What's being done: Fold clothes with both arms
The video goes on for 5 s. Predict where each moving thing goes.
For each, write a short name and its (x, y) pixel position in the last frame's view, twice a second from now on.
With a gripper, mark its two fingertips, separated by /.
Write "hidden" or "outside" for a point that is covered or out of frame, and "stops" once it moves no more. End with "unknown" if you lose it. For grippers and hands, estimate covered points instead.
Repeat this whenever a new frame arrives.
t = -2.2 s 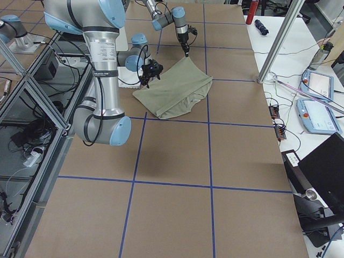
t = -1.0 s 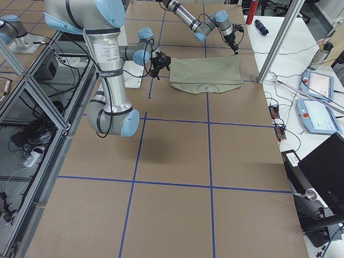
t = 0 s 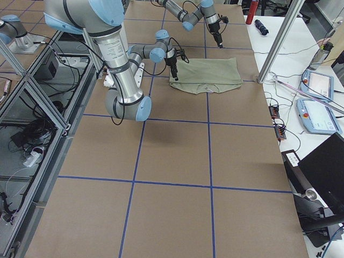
robot's left gripper: (220, 48)/(222, 49) (218, 48)/(220, 49) (218, 48)/(220, 49) (218, 48)/(220, 49) (217, 48)/(220, 49) (216, 47)/(219, 48) (214, 45)/(216, 46) (214, 45)/(216, 46) (214, 45)/(216, 46) (214, 45)/(216, 46) (210, 43)/(212, 44)
robot's right gripper: (176, 73)/(177, 81) (178, 76)/(179, 79) (176, 79)/(176, 79) (176, 81)/(176, 81) (175, 85)/(175, 85) (176, 80)/(177, 82) (176, 75)/(179, 82) (174, 79)/(178, 85) (175, 85)/(179, 91) (173, 89)/(178, 95) (182, 79)/(187, 85)

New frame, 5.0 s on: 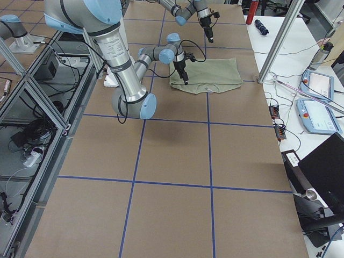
robot's left gripper: (210, 43)/(212, 44) (209, 43)/(210, 43) (209, 43)/(210, 43) (208, 42)/(210, 43) (208, 42)/(209, 42) (207, 41)/(209, 42) (205, 40)/(206, 40) stops
robot's right gripper: (182, 79)/(187, 85) (185, 78)/(189, 84) (185, 80)/(189, 86) (184, 82)/(188, 87) (186, 89)/(191, 95) (186, 89)/(191, 95) (197, 77)/(201, 83) (205, 81)/(208, 87) (214, 88)/(219, 93) (214, 83)/(218, 90) (196, 76)/(194, 85)

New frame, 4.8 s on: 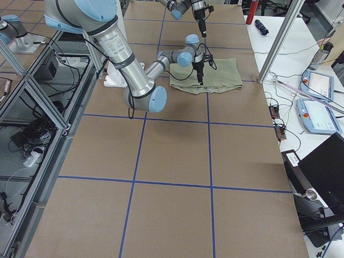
robot's left gripper: (204, 38)/(205, 38) (203, 38)/(205, 39) (203, 39)/(205, 39) (203, 39)/(205, 39) (204, 38)/(205, 38) (203, 38)/(205, 38) (199, 39)/(201, 39) (178, 49)/(181, 50) (168, 56)/(171, 57) (164, 58)/(166, 60) (164, 59)/(166, 61)
robot's right gripper: (202, 77)/(202, 85) (183, 78)/(178, 87) (178, 80)/(172, 88) (179, 83)/(174, 89) (179, 84)/(175, 89) (177, 86)/(177, 87) (175, 83)/(175, 83) (169, 85)/(168, 85) stops

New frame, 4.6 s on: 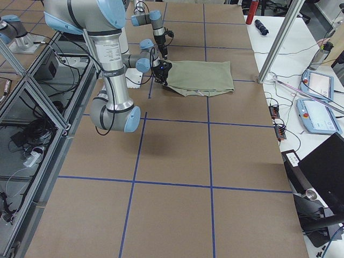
olive green shirt: (200, 77) (200, 77) (200, 77) (199, 77) (198, 77) (194, 76) (191, 76) (191, 77) (194, 77) (196, 77) (198, 77)
robot's left gripper: (164, 59)/(166, 60) (165, 59)/(167, 61) (166, 61)/(168, 63) (166, 62)/(167, 64) (167, 63)/(167, 63) (164, 58)/(164, 58) (158, 48)/(158, 48) (173, 43)/(173, 43) (192, 47)/(192, 47) (200, 55)/(200, 55) (213, 58)/(213, 59)
robot's right gripper: (166, 85)/(166, 86) (166, 85)/(166, 85) (166, 85)/(166, 85) (166, 84)/(166, 84) (166, 83)/(166, 83) (164, 80)/(163, 80) (160, 70)/(160, 70) (177, 69)/(176, 69) (196, 73)/(196, 73) (203, 80)/(203, 80) (216, 87)/(215, 88)

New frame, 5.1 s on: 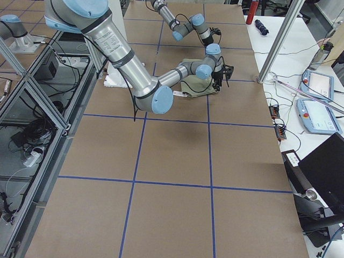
robot's left gripper: (216, 58)/(217, 58) (218, 50)/(221, 53) (207, 33)/(207, 37) (201, 13)/(198, 17) outside/(194, 3) outside stops
robot's right gripper: (221, 87)/(219, 91) (228, 86)/(227, 97) (225, 104)/(223, 116) (215, 133)/(216, 148) (197, 159)/(199, 177) (189, 164)/(191, 181) (192, 154)/(193, 171) (189, 153)/(189, 171) (190, 153)/(190, 171) (188, 150)/(188, 168) (189, 149)/(189, 167)

